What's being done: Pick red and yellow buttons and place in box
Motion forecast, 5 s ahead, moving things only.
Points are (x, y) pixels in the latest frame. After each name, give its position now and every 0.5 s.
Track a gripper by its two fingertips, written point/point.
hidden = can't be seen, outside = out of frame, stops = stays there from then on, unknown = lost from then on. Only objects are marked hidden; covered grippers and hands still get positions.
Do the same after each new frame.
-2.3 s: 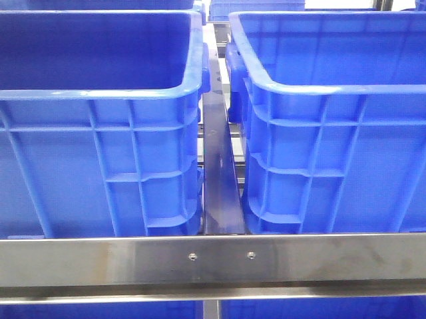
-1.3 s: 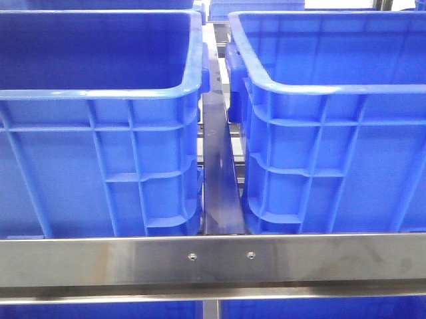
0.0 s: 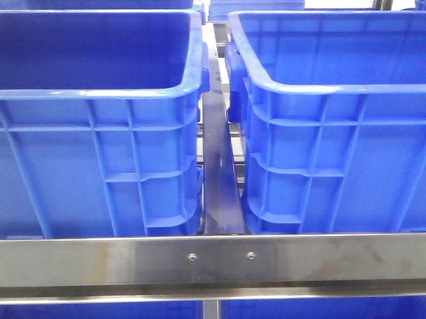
yellow push button: hidden hidden hidden hidden hidden hidden hidden (173, 7) (210, 5) stops
left gripper: outside outside (0, 105)/(31, 101) (0, 126)/(37, 122) (5, 132)/(33, 129) (45, 90)/(68, 87) (93, 39)/(114, 35) (158, 7)/(173, 2) (195, 5)/(206, 0) stops

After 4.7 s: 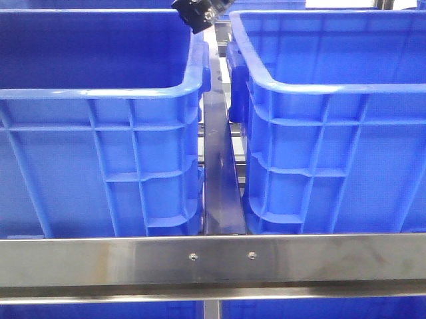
yellow push button: (210, 5) (210, 5) (210, 5) (210, 5) (210, 5) (212, 5) (211, 3) (227, 4) (317, 14) (366, 31) (355, 60)
right gripper: outside outside outside outside outside (230, 0)/(236, 0) (225, 0)/(232, 0) (238, 0)/(245, 1) (320, 2)/(331, 4) (363, 14)/(377, 17) (345, 43)/(363, 46)

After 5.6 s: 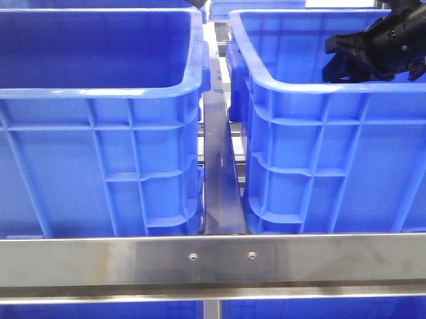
left gripper: (198, 4)/(203, 0) (198, 4)/(203, 0) (198, 4)/(203, 0) (186, 4)/(193, 0) (157, 4)/(169, 0) (127, 4)/(144, 0) (102, 20)/(128, 17) (83, 62)/(125, 59) (65, 103)/(122, 101) (63, 128)/(113, 126) (80, 114)/(106, 112)
right gripper: (325, 77)/(347, 81) (320, 72)/(360, 77) (333, 41)/(372, 46) (355, 7)/(393, 13) outside outside outside outside outside outside outside

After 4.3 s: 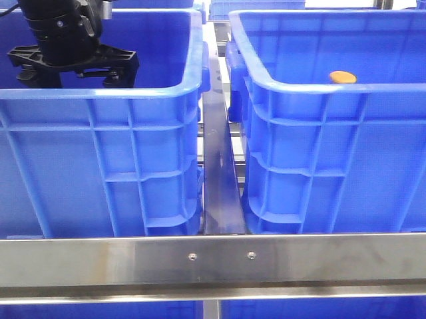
red push button: hidden hidden (104, 81) (133, 35) (175, 7) (200, 5) (212, 7) stops
left gripper: (53, 128)/(120, 126) (78, 128)/(103, 126) (84, 94)/(110, 91) (115, 37)/(141, 30) (162, 7)/(177, 3) (185, 4)/(197, 0) (196, 5)/(207, 0) stops

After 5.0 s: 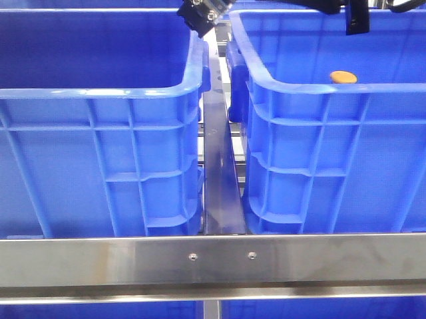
red push button: (212, 7) (212, 7) (211, 6) (224, 4) (315, 3) (414, 19) (422, 41) (414, 74) (408, 96) stops
right gripper: (228, 0)/(237, 0) (225, 0)/(232, 0) (224, 0)/(230, 0) (236, 0)/(243, 0) outside (418, 4)/(425, 6) (419, 24)/(424, 28) (404, 52)/(419, 56) (391, 70)/(422, 76) (395, 39)/(425, 44) outside

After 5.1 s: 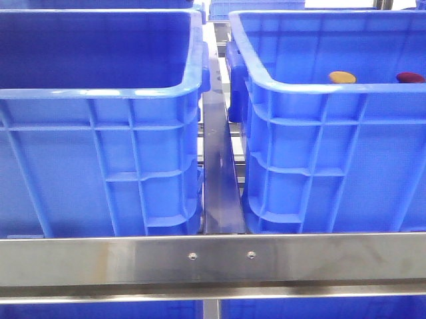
left gripper: (190, 0)/(198, 0) outside outside (88, 2)/(106, 0) outside outside outside outside outside outside outside

